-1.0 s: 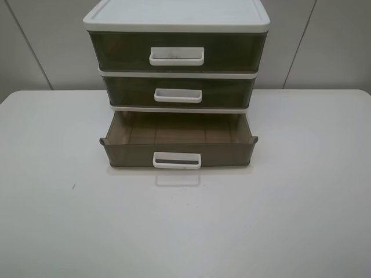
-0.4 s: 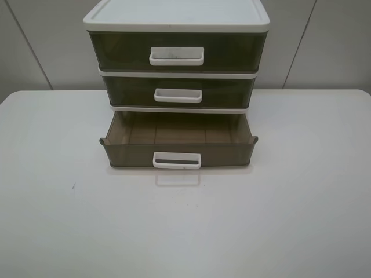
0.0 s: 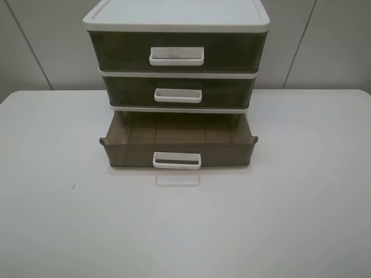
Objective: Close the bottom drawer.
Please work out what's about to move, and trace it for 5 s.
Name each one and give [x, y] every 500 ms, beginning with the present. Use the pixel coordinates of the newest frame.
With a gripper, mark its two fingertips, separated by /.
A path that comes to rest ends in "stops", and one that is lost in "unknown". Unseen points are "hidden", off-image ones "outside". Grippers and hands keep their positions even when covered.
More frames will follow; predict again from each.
translucent olive drawer with white handle: [179, 140] [179, 140] [179, 140] [179, 140] [179, 140] [179, 140] [179, 140] [179, 140] [178, 137] [177, 133] [179, 126]
black robot gripper: outside outside outside [242, 103]/[254, 88] [185, 140]/[198, 130] [183, 149]/[191, 144] [179, 149]/[185, 145] [178, 152]/[183, 149] [174, 150]/[178, 147] [167, 143]/[171, 140] [176, 130]/[180, 129]

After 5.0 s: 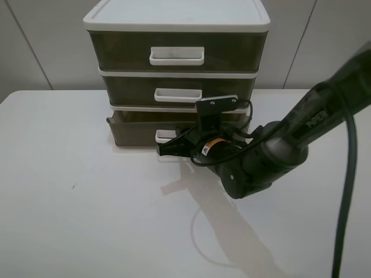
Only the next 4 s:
black robot gripper: [176, 130]/[180, 129] [172, 125]/[176, 124] [166, 130]/[171, 127] outside outside outside outside outside outside

